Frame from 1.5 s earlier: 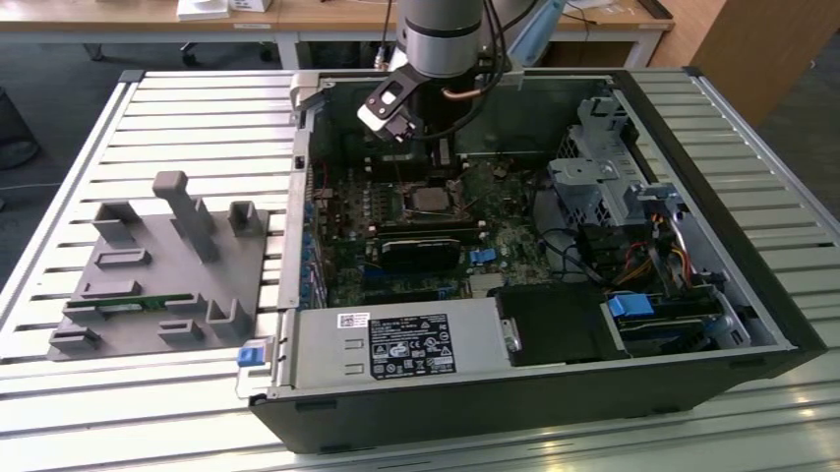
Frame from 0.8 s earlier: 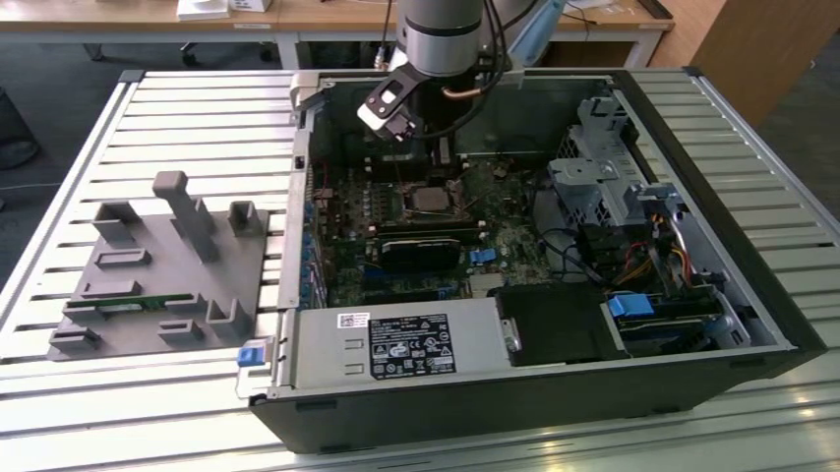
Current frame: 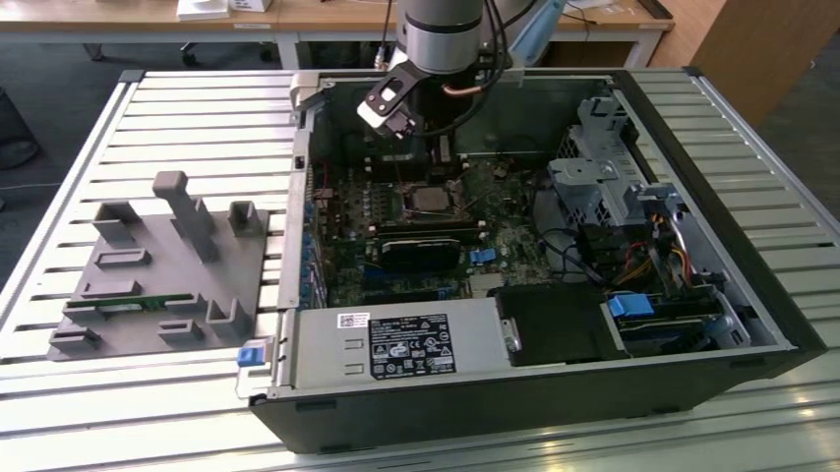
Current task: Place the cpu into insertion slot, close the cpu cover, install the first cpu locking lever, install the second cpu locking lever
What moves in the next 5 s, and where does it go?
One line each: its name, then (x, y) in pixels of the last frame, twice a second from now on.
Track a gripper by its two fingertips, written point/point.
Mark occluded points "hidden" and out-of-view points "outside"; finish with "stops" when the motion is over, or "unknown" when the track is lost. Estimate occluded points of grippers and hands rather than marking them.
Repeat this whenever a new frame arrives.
gripper: (436, 193)/(436, 192) (436, 191)/(436, 191) (436, 190)/(436, 189) (436, 188)/(436, 188) (437, 187)/(437, 186) (437, 183)/(437, 182) (437, 182)/(437, 182) (438, 186)/(438, 186) (441, 187)/(441, 187) (448, 186)/(448, 186) (449, 180)/(449, 180)

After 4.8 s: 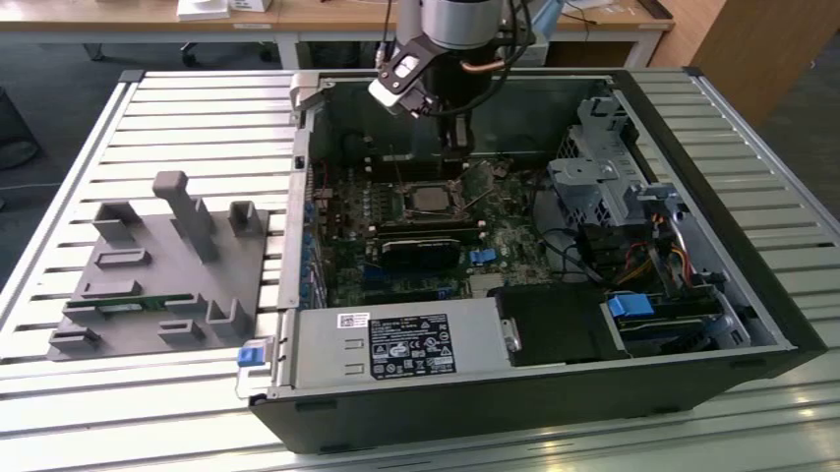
gripper: (448, 182)/(448, 181) (451, 180)/(451, 180) (458, 179)/(458, 179) (462, 179)/(462, 179) (463, 179)/(463, 179) (465, 179)/(465, 179) (468, 179)/(468, 178) (470, 179)/(470, 178) (474, 178)/(473, 178) stops

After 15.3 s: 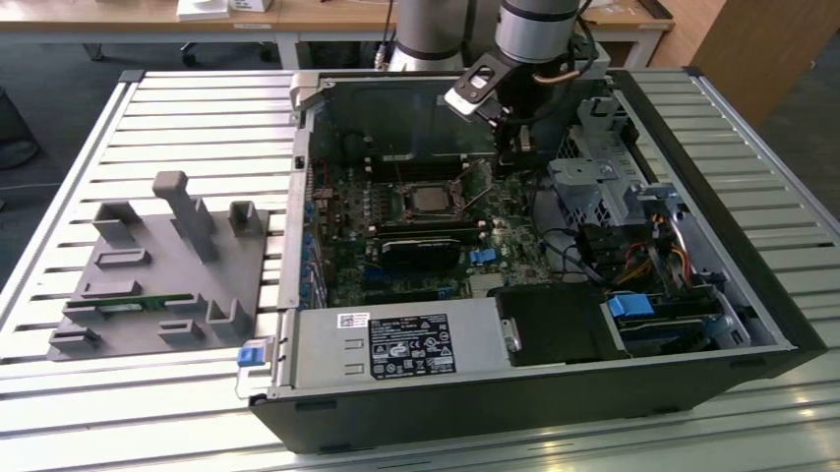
gripper: (500, 182)/(500, 182) (497, 183)/(497, 182) (495, 183)/(495, 183) (493, 183)/(493, 183) (491, 183)/(491, 183) (489, 183)/(489, 183) (487, 184)/(487, 183) (485, 184)/(485, 183) stops

